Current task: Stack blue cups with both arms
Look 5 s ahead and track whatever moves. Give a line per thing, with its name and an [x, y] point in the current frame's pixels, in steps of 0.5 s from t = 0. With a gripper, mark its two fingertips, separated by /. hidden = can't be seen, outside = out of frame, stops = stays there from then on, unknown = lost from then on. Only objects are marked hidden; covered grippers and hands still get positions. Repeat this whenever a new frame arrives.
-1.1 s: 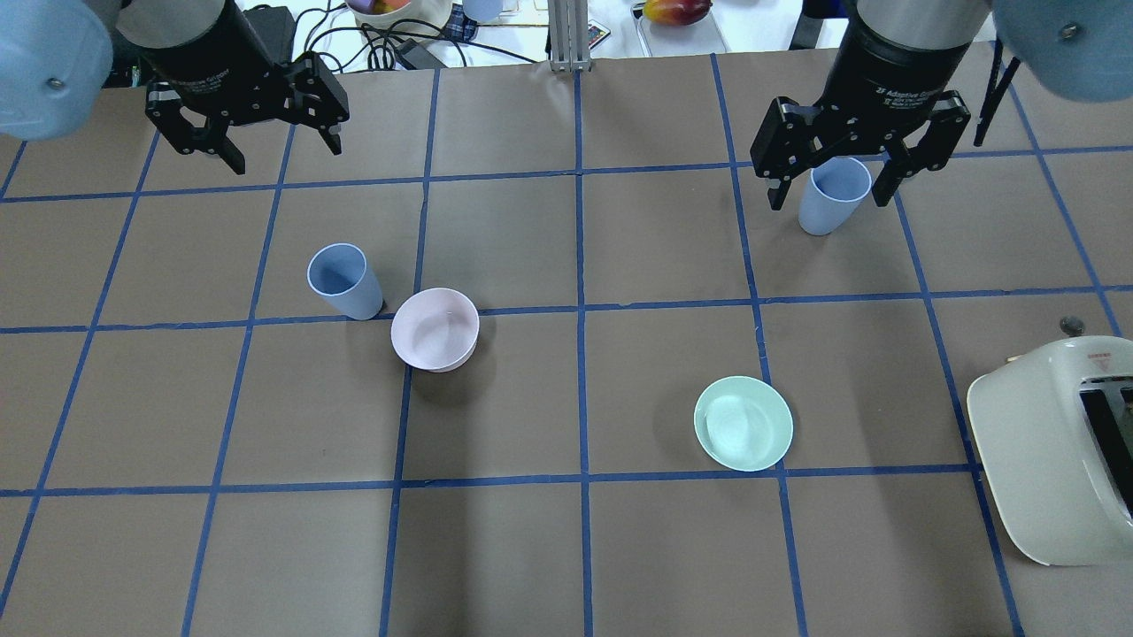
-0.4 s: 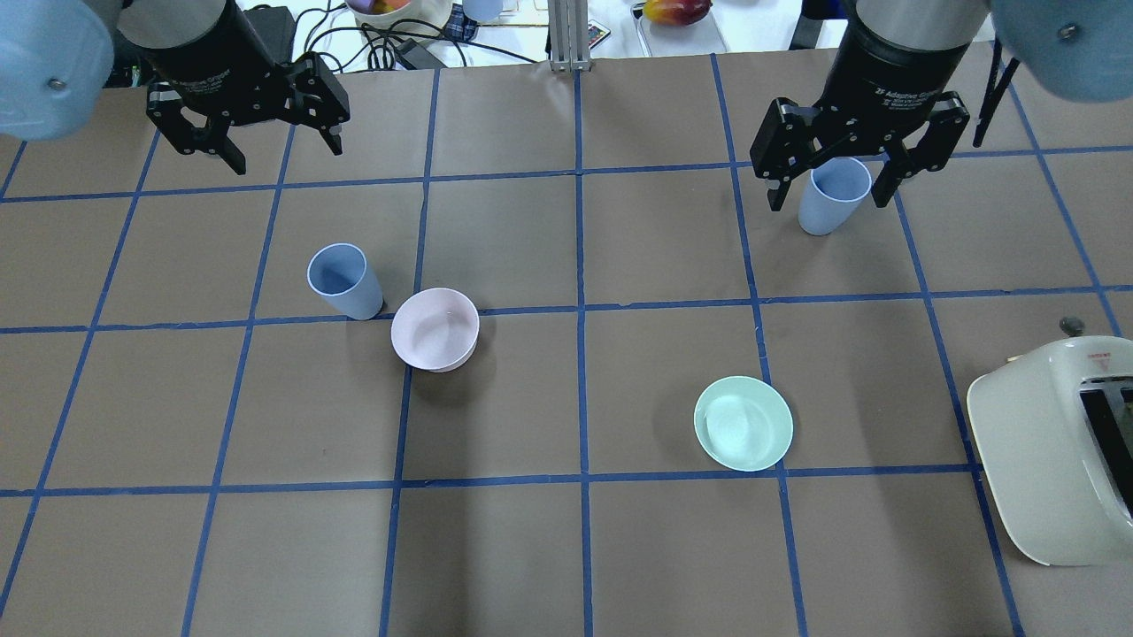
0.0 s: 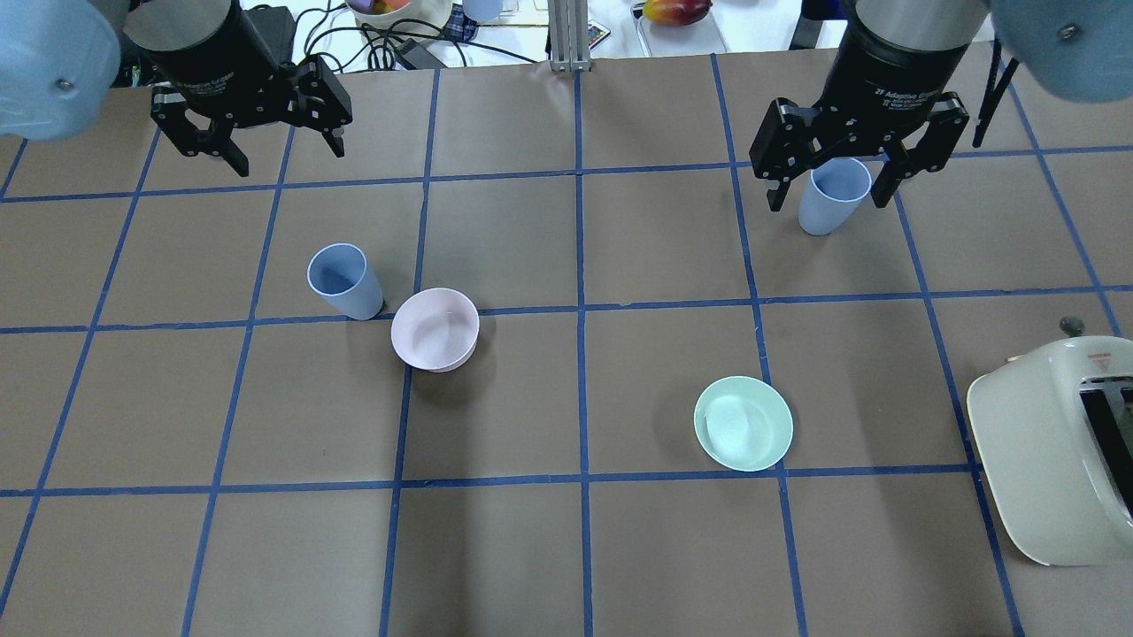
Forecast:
blue cup: [345, 281] [345, 281] [345, 281] [345, 281] [345, 281] [331, 276] [336, 244] [474, 190] [531, 191] [572, 202] [585, 205]
blue cup: [834, 195] [834, 195] [834, 195] [834, 195] [834, 195] [834, 195] [834, 195] [834, 195] [838, 193] [843, 190] [818, 163]
robot's left gripper: [250, 169]/[337, 150] [255, 181]/[341, 162] [290, 213]/[367, 198] [328, 253]/[394, 241] [344, 277]/[395, 269] [355, 264]/[360, 263] [396, 204]/[399, 204] [500, 167]/[503, 166] [584, 181]/[587, 180] [577, 194]/[612, 185] [499, 158]/[566, 137]
robot's right gripper: [775, 205]/[870, 202] [775, 205]/[870, 203] [791, 198]/[885, 197] [823, 174]/[910, 176] [835, 154]/[907, 151] [826, 162]/[890, 158] [837, 174]/[900, 170] [836, 196]/[893, 195] [857, 210]/[866, 210] [865, 200]/[868, 200] [847, 165]/[850, 165]

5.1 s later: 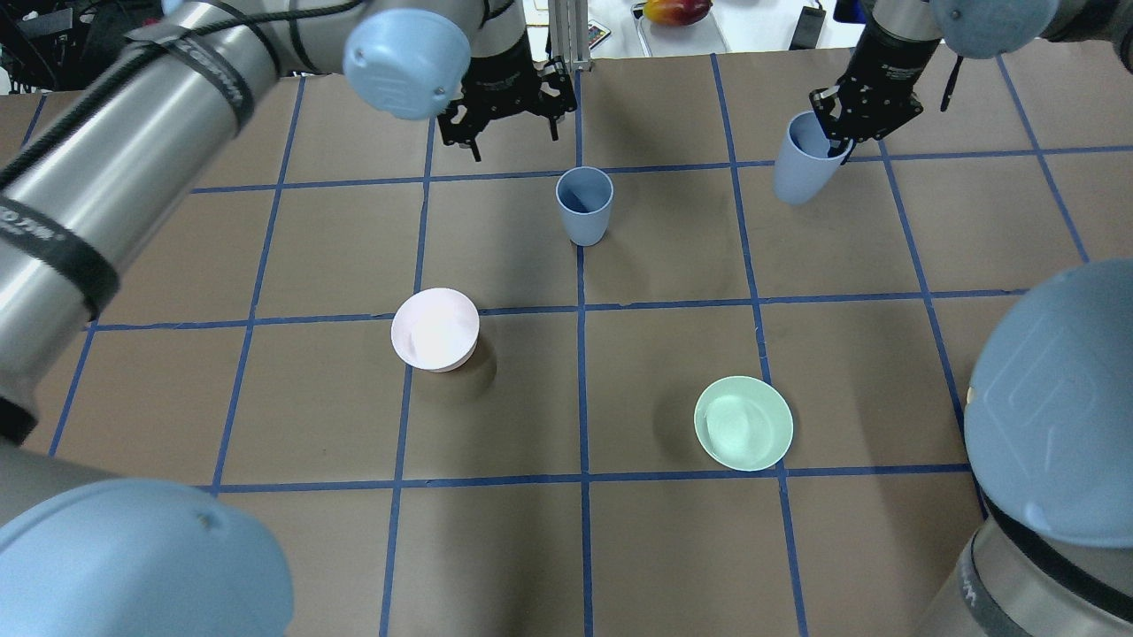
blue cup: [811, 156] [664, 148] [608, 156] [579, 165] [581, 167] [581, 163] [582, 168] [584, 184] stops
robot's left gripper: [480, 153]/[549, 133] [359, 159]/[448, 138] [328, 231]/[417, 210] [287, 215]/[377, 195] [249, 199]/[343, 181] [240, 180]/[332, 164] [259, 183]/[349, 174] stops
robot's right gripper: [832, 160]/[836, 160] [687, 153]/[691, 154] [615, 170]/[619, 171] [609, 171]/[612, 172] [610, 173]/[613, 174] [610, 165]/[613, 165] [609, 168]/[615, 169] [591, 151]/[647, 160] [655, 124]/[731, 133] [729, 195]/[816, 196] [759, 210]/[848, 210]

